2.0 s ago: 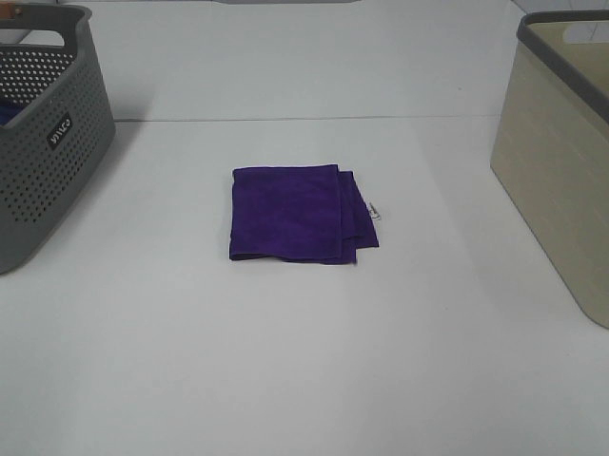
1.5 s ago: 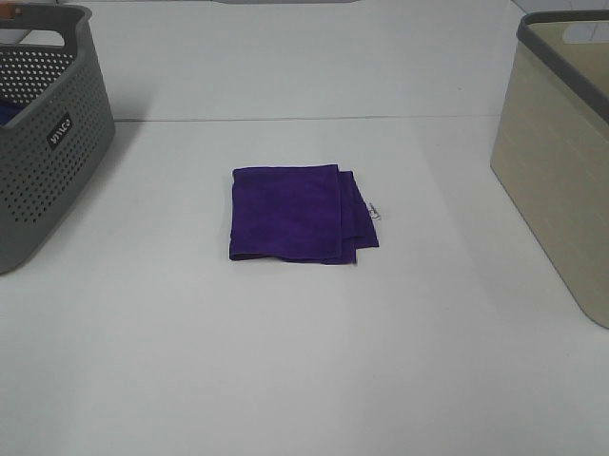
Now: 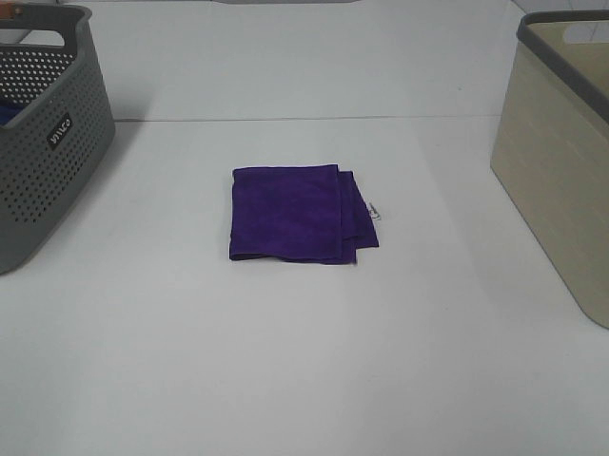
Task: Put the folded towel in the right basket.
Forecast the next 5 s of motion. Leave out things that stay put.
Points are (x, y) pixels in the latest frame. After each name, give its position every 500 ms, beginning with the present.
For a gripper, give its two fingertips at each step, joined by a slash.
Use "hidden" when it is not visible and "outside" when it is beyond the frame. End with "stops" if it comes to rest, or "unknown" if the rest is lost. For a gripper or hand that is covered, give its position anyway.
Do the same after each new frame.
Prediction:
folded purple towel: (299, 215) (299, 215) (299, 215) (299, 215) (299, 215) (299, 215) (299, 215) (294, 215) (272, 215) (250, 216) (233, 217)
black robot gripper: outside outside outside outside outside outside (366, 151)/(423, 169) (341, 190)/(392, 207) (315, 202)/(352, 213) (289, 214)/(313, 218) (270, 224)/(283, 223)

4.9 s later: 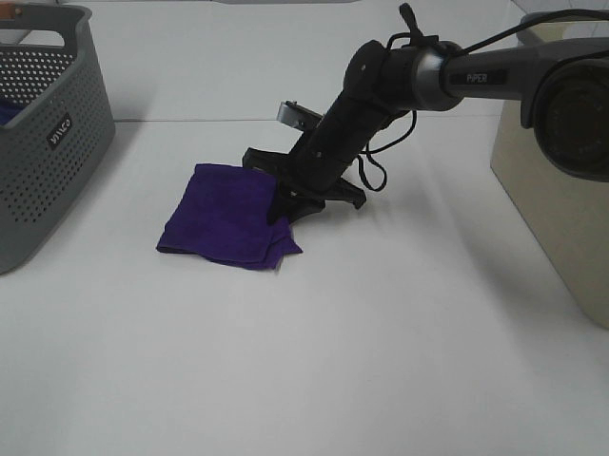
folded purple towel: (234, 217) (238, 215) (274, 165) (306, 40) hidden hidden hidden hidden hidden hidden hidden
black robot gripper: (270, 223)/(284, 222) (271, 215)/(283, 213) (281, 176)/(289, 173) outside outside outside outside outside outside outside outside

